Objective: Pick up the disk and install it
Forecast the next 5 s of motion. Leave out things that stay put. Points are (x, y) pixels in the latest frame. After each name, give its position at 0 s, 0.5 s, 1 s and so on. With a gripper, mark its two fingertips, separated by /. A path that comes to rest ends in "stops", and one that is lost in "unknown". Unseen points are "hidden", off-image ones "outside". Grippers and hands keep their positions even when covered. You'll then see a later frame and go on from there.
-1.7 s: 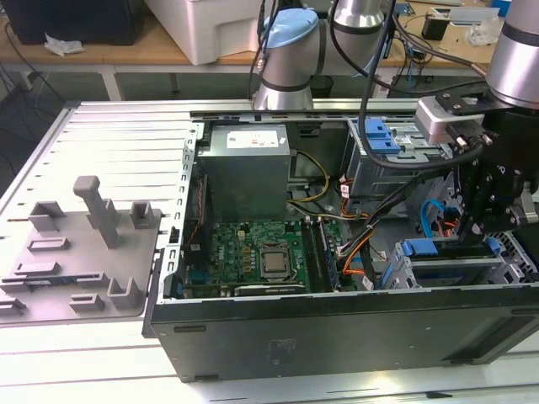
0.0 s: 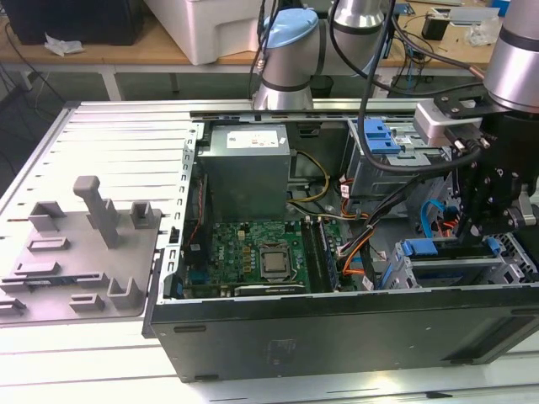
gripper: (465, 236)/(468, 241) (465, 236)/(468, 241) (465, 237)/(468, 241) (465, 236)/(468, 241) (466, 235)/(469, 240) (462, 226)/(475, 247) (465, 222)/(478, 243) (467, 215)/(480, 236) (468, 204)/(481, 224) (468, 200)/(481, 219) (468, 200)/(481, 219)

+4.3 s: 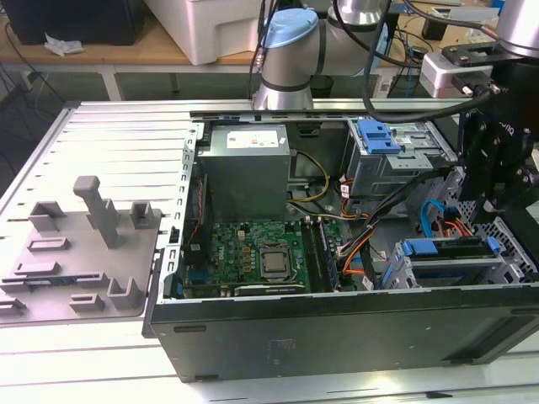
gripper: (468, 200)/(481, 219) (468, 200)/(481, 219) (468, 200)/(481, 219) (468, 200)/(481, 219) (466, 199)/(479, 219) (464, 199)/(476, 218) (460, 199)/(471, 218) (455, 199)/(466, 218) (453, 199)/(465, 218) (451, 200)/(462, 219) (450, 201)/(459, 220)

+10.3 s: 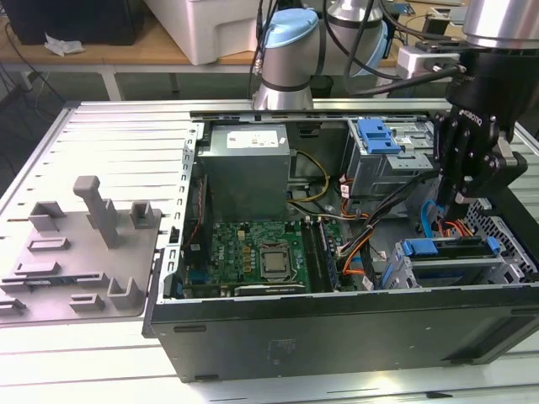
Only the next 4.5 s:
gripper: (445, 204)/(454, 216) (445, 205)/(454, 217) (444, 206)/(453, 218) (444, 207)/(452, 219) (443, 208)/(451, 220) (444, 209)/(452, 221) (445, 211)/(454, 223) (447, 215)/(450, 219) stops

